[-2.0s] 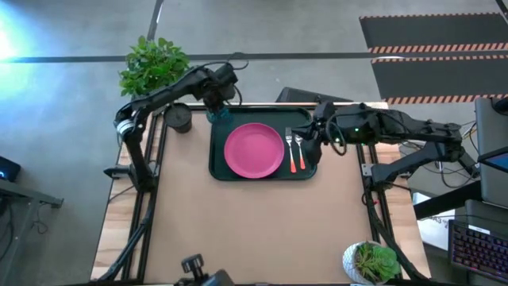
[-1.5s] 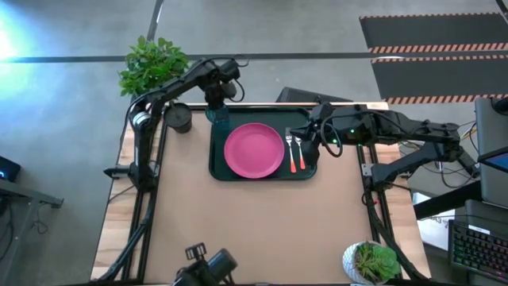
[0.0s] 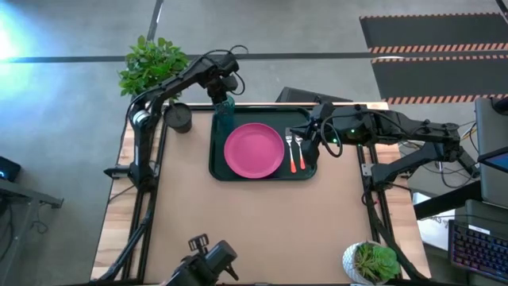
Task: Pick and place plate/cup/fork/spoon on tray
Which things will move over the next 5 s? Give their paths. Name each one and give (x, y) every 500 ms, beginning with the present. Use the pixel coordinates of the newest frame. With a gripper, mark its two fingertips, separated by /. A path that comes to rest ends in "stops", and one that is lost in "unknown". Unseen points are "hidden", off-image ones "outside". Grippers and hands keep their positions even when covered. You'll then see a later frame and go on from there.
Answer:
translucent teal cup: (225, 113) (224, 111) (224, 110) (224, 110) (224, 110) (224, 110) (224, 110) (228, 116) (232, 123) (235, 128) (236, 129)
dark green tray: (263, 143) (263, 143) (263, 143) (263, 143) (263, 143) (263, 143) (262, 144) (264, 153) (266, 162) (269, 169) (269, 171)
pink plate: (254, 150) (254, 150) (254, 150) (254, 150) (254, 150) (254, 150) (254, 151) (256, 160) (258, 169) (259, 176) (260, 177)
orange-handled fork: (291, 150) (291, 150) (291, 150) (291, 150) (291, 150) (291, 150) (290, 151) (293, 161) (296, 172) (298, 180) (298, 182)
orange-handled spoon: (300, 150) (300, 150) (300, 150) (300, 150) (300, 150) (300, 150) (300, 151) (303, 162) (306, 173) (308, 182) (308, 184)
robot's left gripper: (220, 99)/(221, 101) (219, 96)/(220, 99) (212, 85)/(213, 88) (203, 91)/(205, 94) (199, 114)/(199, 117) (194, 120)/(194, 120) (190, 119)/(190, 119) (187, 118)/(187, 118) (189, 119)/(189, 119) (200, 141)/(200, 141) (220, 179)/(220, 179)
robot's right gripper: (296, 127)/(296, 127) (297, 128)/(297, 128) (297, 128)/(297, 128) (294, 158)/(294, 158) (289, 183)/(289, 183) (287, 170)/(287, 170) (284, 176)/(284, 176) (283, 186)/(283, 186) (289, 210)/(289, 210) (281, 186)/(281, 186) (309, 148)/(309, 148)

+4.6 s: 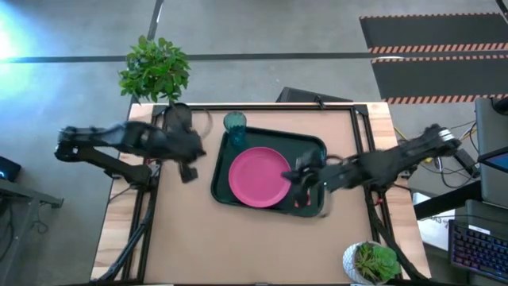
translucent teal cup: (236, 129) (236, 129) (234, 130) (230, 135) (225, 143) (224, 146) (224, 146) (224, 145) (224, 145) (224, 146) (228, 147)
dark green tray: (269, 171) (269, 171) (269, 172) (268, 175) (268, 180) (268, 182) (268, 182) (267, 181) (267, 181) (267, 182) (266, 187)
pink plate: (260, 177) (260, 177) (260, 178) (259, 182) (259, 188) (259, 191) (258, 190) (258, 190) (258, 190) (258, 190) (258, 195)
orange-handled fork: (298, 182) (298, 182) (298, 183) (298, 184) (298, 187) (298, 188) (297, 188) (297, 188) (297, 188) (297, 188) (298, 195)
orange-handled spoon: (308, 184) (308, 184) (308, 184) (308, 185) (308, 187) (308, 188) (308, 188) (307, 188) (307, 188) (307, 188) (308, 195)
robot's left gripper: (205, 151)/(205, 151) (219, 183)/(219, 183) (222, 193)/(222, 193) (222, 204)/(222, 204) (224, 217)/(224, 217) (225, 221)/(225, 221) (224, 220)/(224, 220) (217, 189)/(217, 189) (209, 172)/(209, 172) stops
robot's right gripper: (285, 174)/(285, 173) (310, 149)/(310, 149) (311, 148)/(311, 148) (314, 147)/(314, 147) (315, 149)/(315, 149) (316, 151)/(316, 151) (316, 186)/(316, 186) (305, 208)/(305, 208) (311, 211)/(311, 211) (314, 210)/(314, 210) (310, 227)/(310, 227)

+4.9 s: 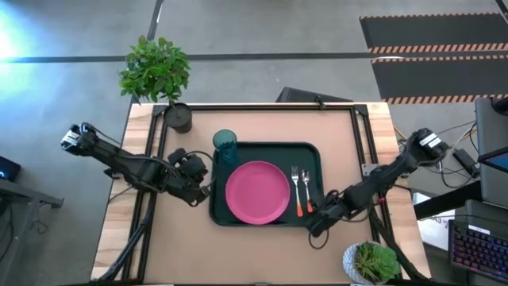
robot's left gripper: (209, 172)/(209, 172) (209, 172)/(209, 172) (210, 175)/(210, 175) (198, 155)/(198, 155) (189, 154)/(189, 154) (188, 156)/(188, 156) (189, 164)/(189, 164) (184, 164)/(184, 164) (184, 170)/(184, 170) (188, 173)/(188, 173) (191, 170)/(191, 170)
robot's right gripper: (311, 223)/(311, 223) (319, 220)/(319, 220) (315, 193)/(316, 193) (324, 159)/(324, 159) (325, 154)/(325, 154) (315, 175)/(315, 175) (318, 194)/(318, 194) (340, 184)/(340, 183) (350, 181)/(350, 181) (356, 176)/(356, 176) (355, 171)/(355, 171)

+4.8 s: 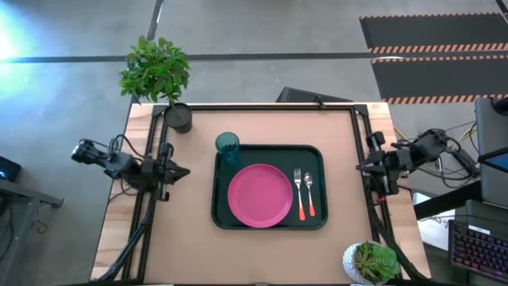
robot's left gripper: (190, 172)/(190, 172) (189, 165)/(189, 165) (191, 167)/(191, 167) (194, 169)/(194, 169) (196, 166)/(196, 166) (196, 166)/(196, 166) (197, 164)/(197, 164) (197, 165)/(197, 165) (197, 165)/(197, 165) (201, 178)/(201, 178) (202, 178)/(202, 178)
robot's right gripper: (355, 171)/(355, 170) (350, 183)/(350, 183) (342, 192)/(342, 192) (335, 184)/(335, 184) (330, 172)/(330, 172) (326, 169)/(326, 169) (322, 169)/(322, 169) (328, 185)/(328, 185) (322, 182)/(322, 181) stops

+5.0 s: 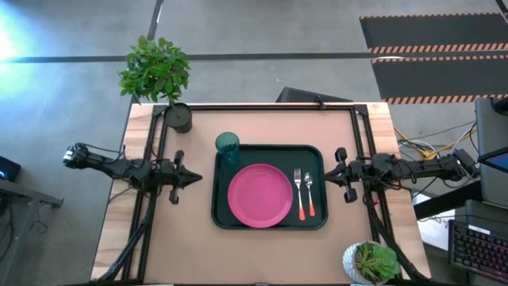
robot's left gripper: (202, 178)/(202, 178) (202, 178)/(202, 178) (203, 179)/(203, 179) (203, 179)/(203, 179) (199, 173)/(199, 173) (196, 170)/(196, 170) (192, 172)/(192, 172) stops
robot's right gripper: (321, 179)/(321, 179) (321, 179)/(321, 179) (321, 179)/(321, 179) (321, 179)/(321, 179) (330, 171)/(330, 171) (319, 171)/(319, 171) (327, 177)/(327, 177) (330, 185)/(330, 185) (325, 188)/(325, 188) (320, 181)/(320, 181) (306, 174)/(306, 174)

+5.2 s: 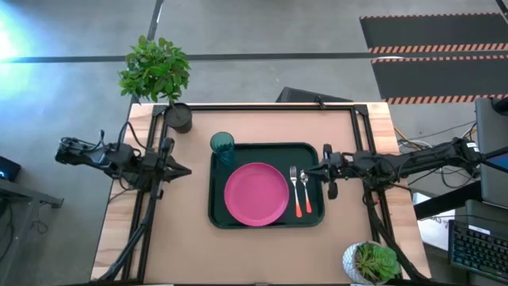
robot's left gripper: (193, 172)/(193, 172) (197, 175)/(197, 175) (201, 182)/(201, 182) (202, 183)/(202, 183) (203, 182)/(203, 182) (204, 175)/(204, 175) (196, 184)/(196, 184) (193, 187)/(193, 187) (195, 189)/(195, 189) (197, 180)/(197, 180) (196, 179)/(196, 179)
robot's right gripper: (306, 171)/(306, 171) (309, 173)/(309, 173) (323, 189)/(322, 189) (329, 175)/(329, 175) (326, 172)/(326, 172) (326, 172)/(326, 172) (326, 172)/(326, 172) (326, 169)/(326, 169) stops

